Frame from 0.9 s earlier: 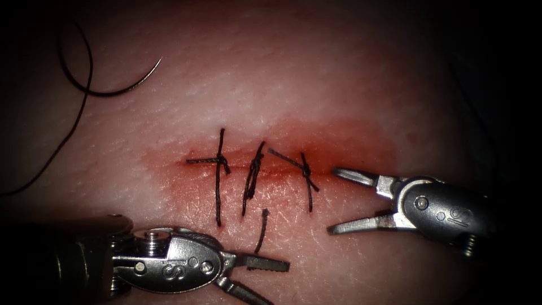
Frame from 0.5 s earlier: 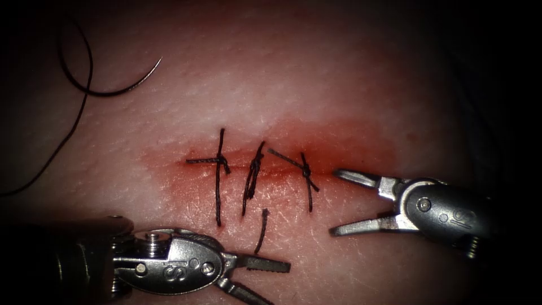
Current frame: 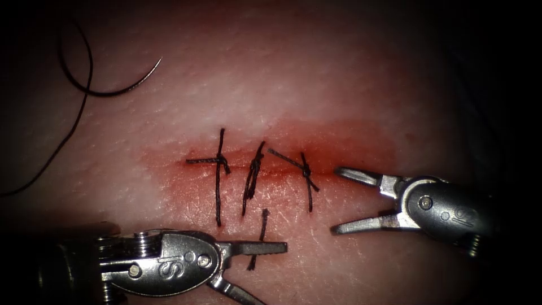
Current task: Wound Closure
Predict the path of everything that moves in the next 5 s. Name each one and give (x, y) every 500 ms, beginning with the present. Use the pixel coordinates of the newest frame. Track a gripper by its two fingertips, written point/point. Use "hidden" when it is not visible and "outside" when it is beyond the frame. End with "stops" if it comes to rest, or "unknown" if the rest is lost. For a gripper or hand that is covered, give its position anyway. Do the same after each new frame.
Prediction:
curved needle with black thread: (102, 80) (102, 80) (102, 80) (102, 80) (102, 80) (102, 80) (105, 79) (111, 81) (119, 86) (158, 100) (212, 124)
left gripper: (286, 247)/(270, 304) (257, 182)/(247, 290) (214, 138)/(213, 237) (170, 95)/(178, 184) (126, 51)/(144, 131) (130, 65)/(142, 112) (136, 79)/(143, 102) (145, 92)/(149, 108) (155, 104)/(158, 121) (195, 126)/(196, 146) (247, 158)/(246, 181)
right gripper: (336, 171)/(332, 230) (337, 169)/(333, 229) (337, 171)/(333, 230) (337, 173)/(333, 232) (337, 175)/(333, 234) (336, 176)/(333, 235) (336, 176)/(333, 235) (337, 171)/(333, 230) (340, 162)/(335, 220) (343, 149)/(337, 208) (349, 115)/(339, 172)

